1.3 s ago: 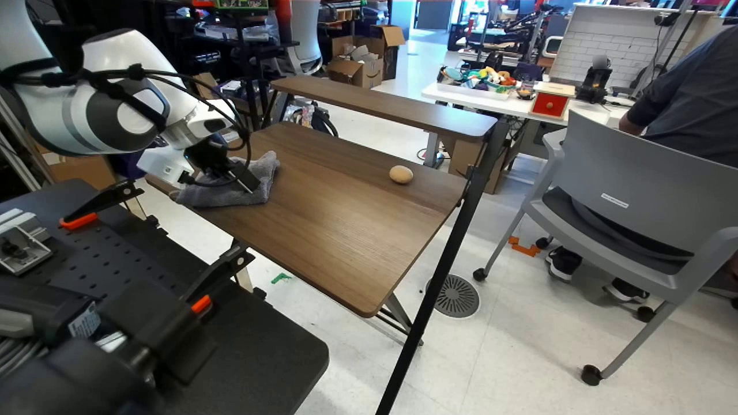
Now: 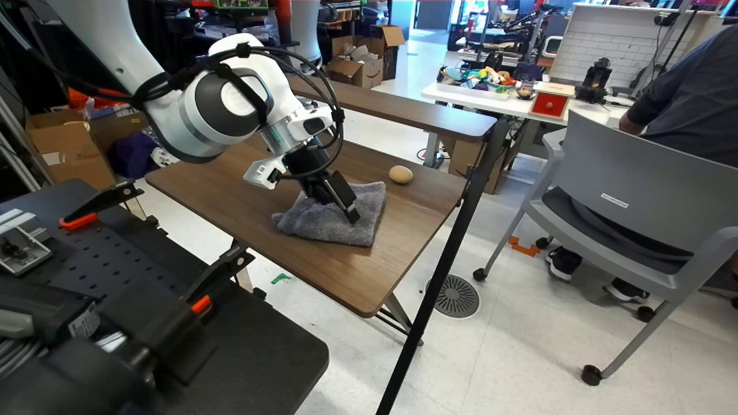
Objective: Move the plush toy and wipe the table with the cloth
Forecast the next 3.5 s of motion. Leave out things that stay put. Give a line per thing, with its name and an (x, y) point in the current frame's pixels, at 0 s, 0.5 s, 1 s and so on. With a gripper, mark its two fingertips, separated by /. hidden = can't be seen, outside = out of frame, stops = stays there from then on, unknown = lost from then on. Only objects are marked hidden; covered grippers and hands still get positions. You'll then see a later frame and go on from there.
gray cloth: (333, 213) (328, 215) (333, 220) (361, 225) (347, 219) (309, 201) (290, 185) (323, 183)
gripper: (355, 218)/(334, 213) (349, 229)/(329, 218) (352, 233)/(332, 220) (385, 244)/(369, 228) (376, 238)/(357, 223) (306, 214)/(288, 198) (313, 206)/(300, 190) (337, 179)/(323, 160)

